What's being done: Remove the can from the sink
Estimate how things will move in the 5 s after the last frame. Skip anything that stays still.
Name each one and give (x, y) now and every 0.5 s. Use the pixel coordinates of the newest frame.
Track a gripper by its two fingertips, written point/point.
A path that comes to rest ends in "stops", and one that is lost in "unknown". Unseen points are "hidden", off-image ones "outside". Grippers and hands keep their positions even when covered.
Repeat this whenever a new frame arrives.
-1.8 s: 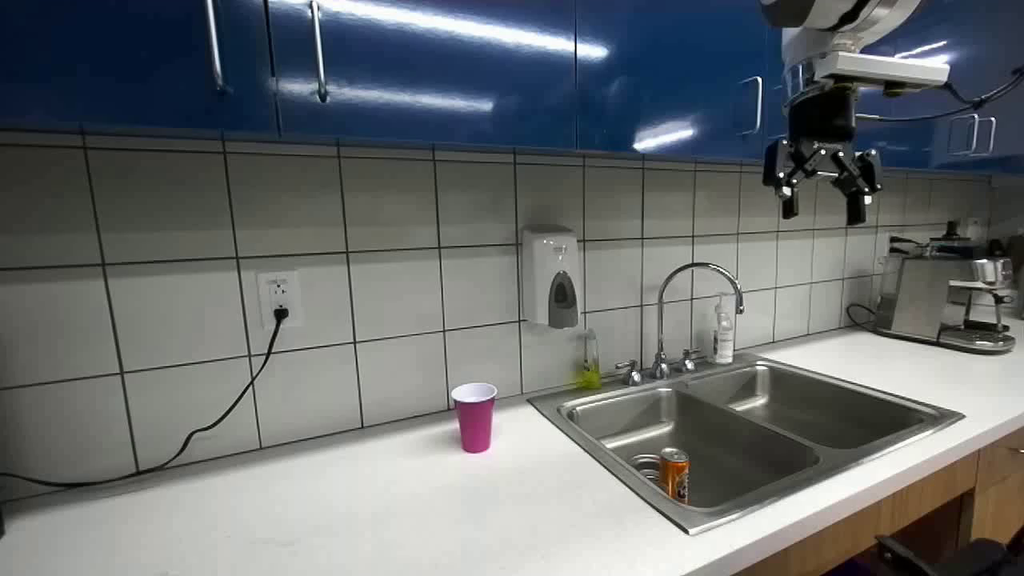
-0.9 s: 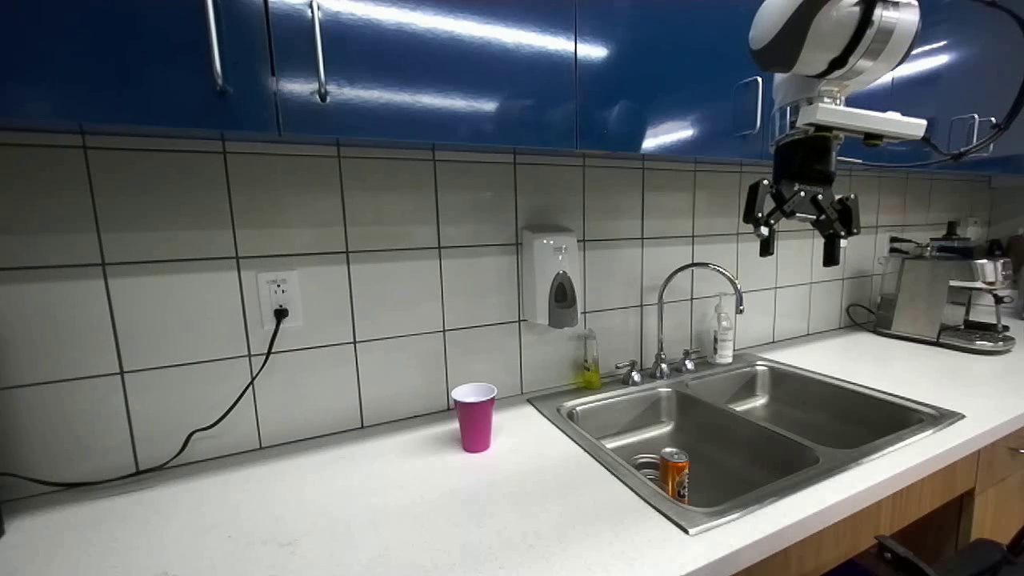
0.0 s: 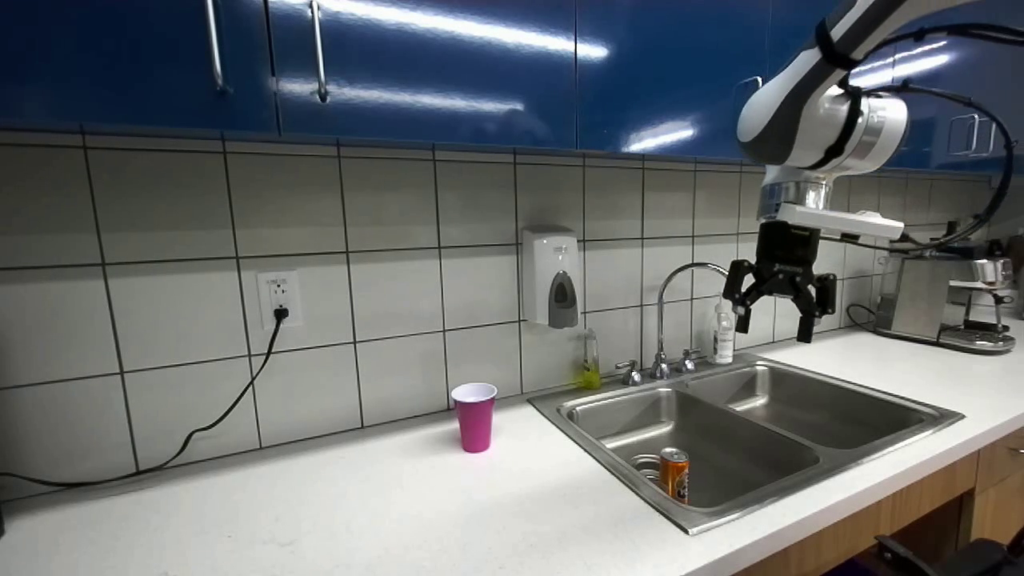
gripper: (801, 341)/(746, 334) (770, 381)/(718, 377) (736, 403)/(688, 402) (710, 417)/(665, 417) (705, 434)/(662, 434) (705, 451)/(663, 452) (703, 458)/(661, 460) (696, 462)/(655, 463) stops

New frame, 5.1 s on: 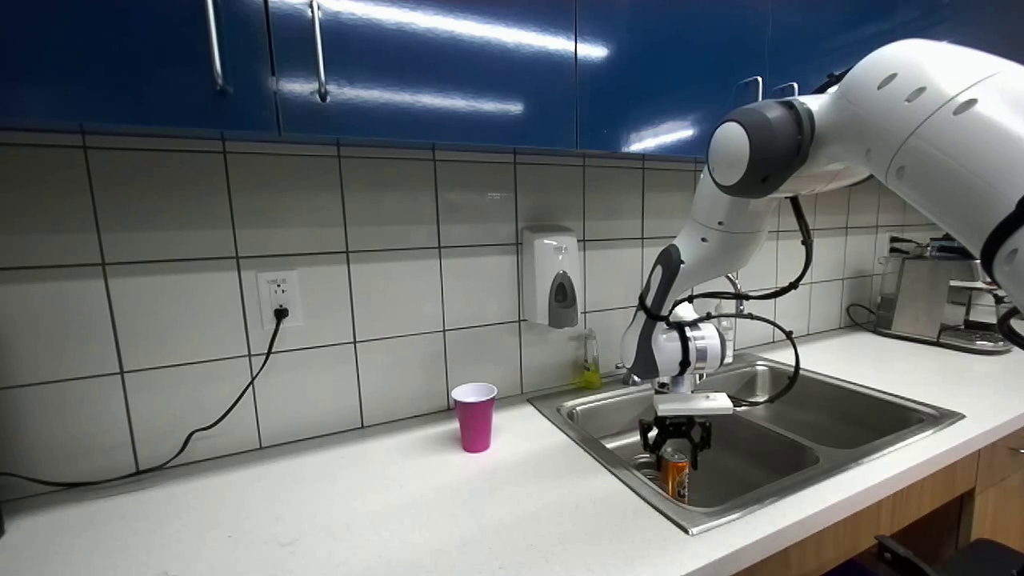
orange soda can: (675, 474) (681, 471) (678, 454) (676, 436) (673, 418) (669, 403) (646, 427) (624, 447) (602, 463) (580, 478) (571, 485)
gripper: (693, 466)/(659, 469) (695, 467)/(668, 469) (692, 450)/(664, 451) (694, 416)/(666, 418) (691, 396)/(664, 398) (681, 397)/(654, 400) (663, 417)/(636, 421) (628, 433)/(598, 436) (600, 443)/(570, 446) (588, 460)/(558, 464) (584, 466)/(556, 474)

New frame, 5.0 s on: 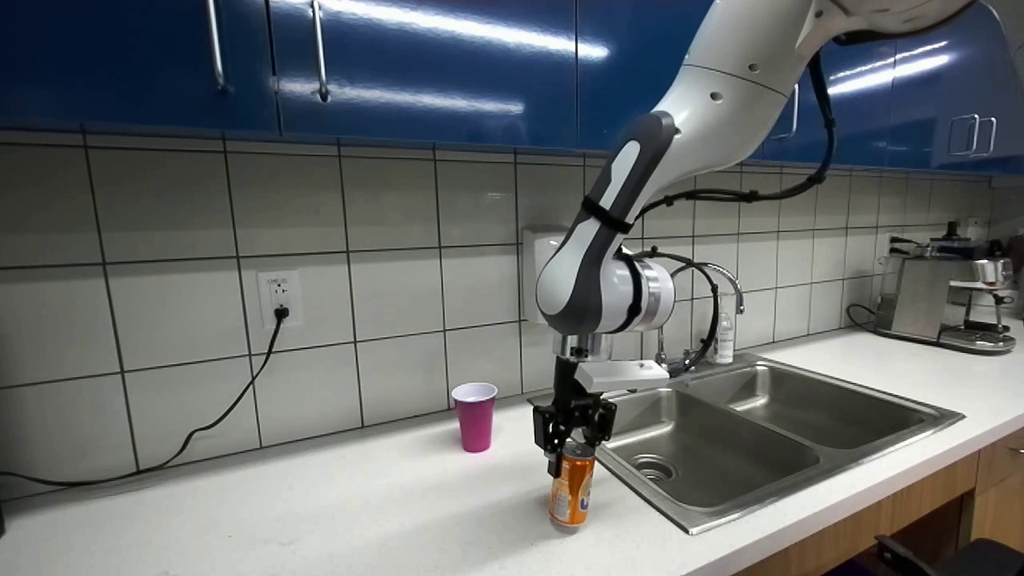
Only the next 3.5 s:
gripper: (584, 466)/(556, 474) (591, 464)/(564, 474) (592, 465)/(564, 478) (597, 455)/(555, 471) (601, 430)/(557, 443) (615, 401)/(570, 410) (653, 382)/(605, 387) (712, 370)/(661, 372)

